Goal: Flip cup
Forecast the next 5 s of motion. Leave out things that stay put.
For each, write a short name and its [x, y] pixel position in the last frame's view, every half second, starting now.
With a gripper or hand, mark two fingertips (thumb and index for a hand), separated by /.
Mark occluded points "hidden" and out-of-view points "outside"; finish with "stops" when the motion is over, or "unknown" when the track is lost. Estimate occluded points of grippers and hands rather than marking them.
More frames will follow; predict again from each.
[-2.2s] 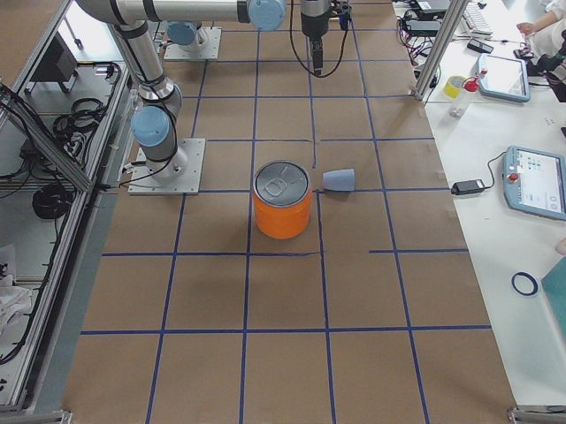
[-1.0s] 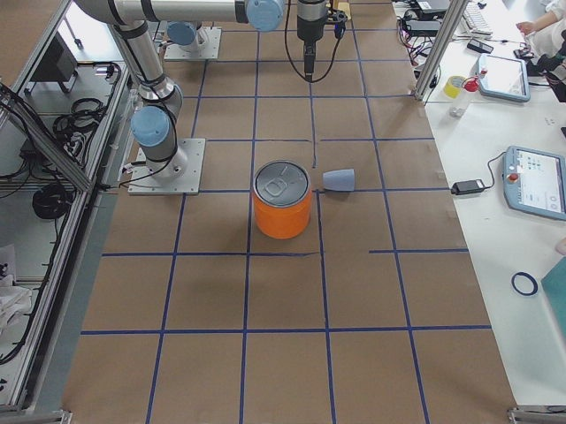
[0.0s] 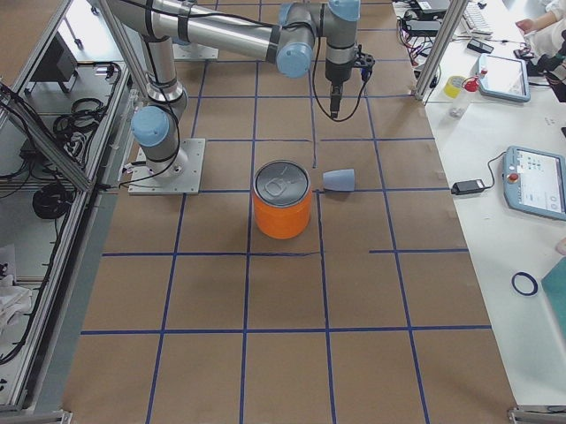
light blue cup: [339, 180] [339, 180] [339, 180] [339, 180] [339, 180] [339, 180] [338, 181] [338, 181] [338, 174] [337, 155] [332, 114]
human hand on the left: [523, 27]/[516, 23] [520, 23]/[514, 19] [517, 19]/[511, 15] [515, 15]/[509, 11] [513, 11]/[507, 8] [511, 8]/[506, 5] [513, 10]/[508, 7] [522, 28]/[517, 25] [527, 40]/[523, 38] [525, 36]/[520, 33] [515, 15]/[510, 12]
robot's right gripper: [336, 100]/[334, 118] [352, 130]/[349, 148] [355, 152]/[353, 170] [352, 163]/[351, 181] [352, 168]/[355, 186] [349, 177]/[352, 196] [348, 178]/[350, 196] [347, 177]/[347, 196] [346, 176]/[345, 193] [344, 154]/[347, 170] [337, 107]/[347, 120]

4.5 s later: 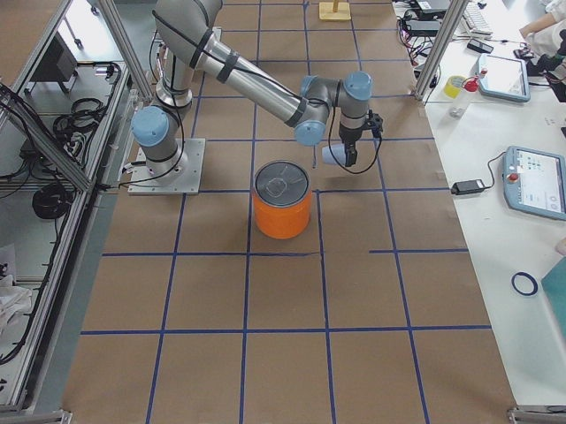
light blue cup: [337, 154] [332, 111] [320, 86] [316, 81] [315, 80] stops
human hand on the left: [525, 35]/[520, 33] [514, 14]/[509, 11] [511, 9]/[507, 6] [514, 12]/[509, 8] [517, 16]/[511, 12] [520, 21]/[513, 16] [521, 22]/[514, 17] [521, 23]/[514, 18] [519, 21]/[512, 16] [517, 20]/[510, 13] [516, 18]/[509, 12]
robot's left gripper: outside outside outside outside outside outside outside outside outside outside/[304, 7] [306, 12]/[310, 18]
robot's right gripper: [344, 151]/[348, 167] [335, 104]/[346, 116] [316, 80]/[332, 86] [310, 78]/[327, 79] [305, 75]/[322, 73] [305, 77]/[321, 75] [304, 80]/[321, 77] [308, 77]/[327, 73] [313, 68]/[334, 68] [308, 70]/[328, 79] [310, 68]/[322, 81]

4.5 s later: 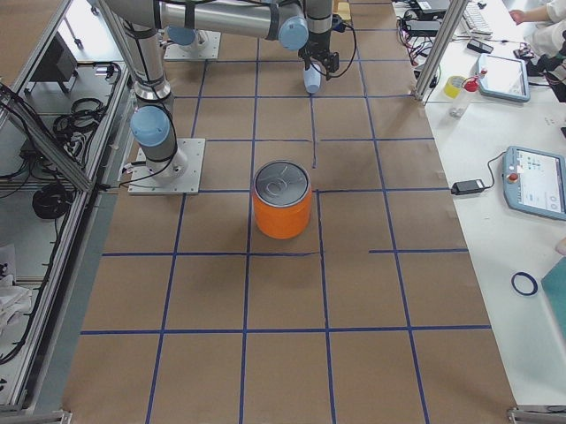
light blue cup: [311, 79] [311, 79] [311, 79] [310, 79] [310, 79] [312, 76] [315, 70] [318, 64] [329, 46] [338, 30] [338, 30]
robot's left gripper: outside/[304, 7] [306, 13]/[310, 19] [311, 33]/[315, 36] [316, 51]/[320, 53] [314, 63]/[318, 65] [310, 70]/[315, 73] [313, 73]/[316, 74] [322, 64]/[323, 64] [334, 44]/[334, 44] [343, 24]/[344, 24] [341, 32]/[341, 33]
robot's right gripper: [308, 71]/[328, 80] [310, 67]/[322, 81] [307, 59]/[310, 75] [304, 51]/[305, 68] stops

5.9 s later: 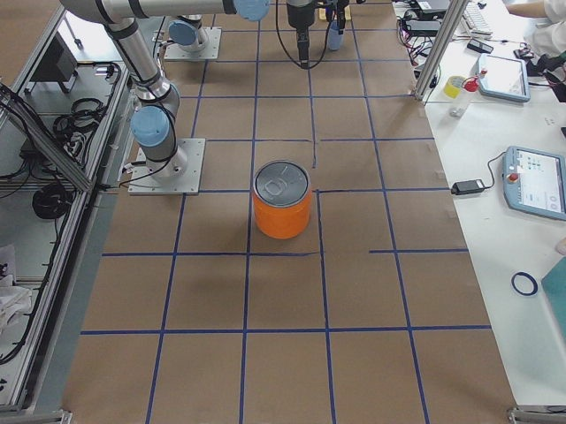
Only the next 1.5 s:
human hand on the left: [513, 12]/[508, 9] [519, 22]/[513, 18] [524, 32]/[518, 28] [525, 32]/[519, 30]
robot's left gripper: [339, 29]/[341, 35] [331, 4]/[333, 15] outside outside

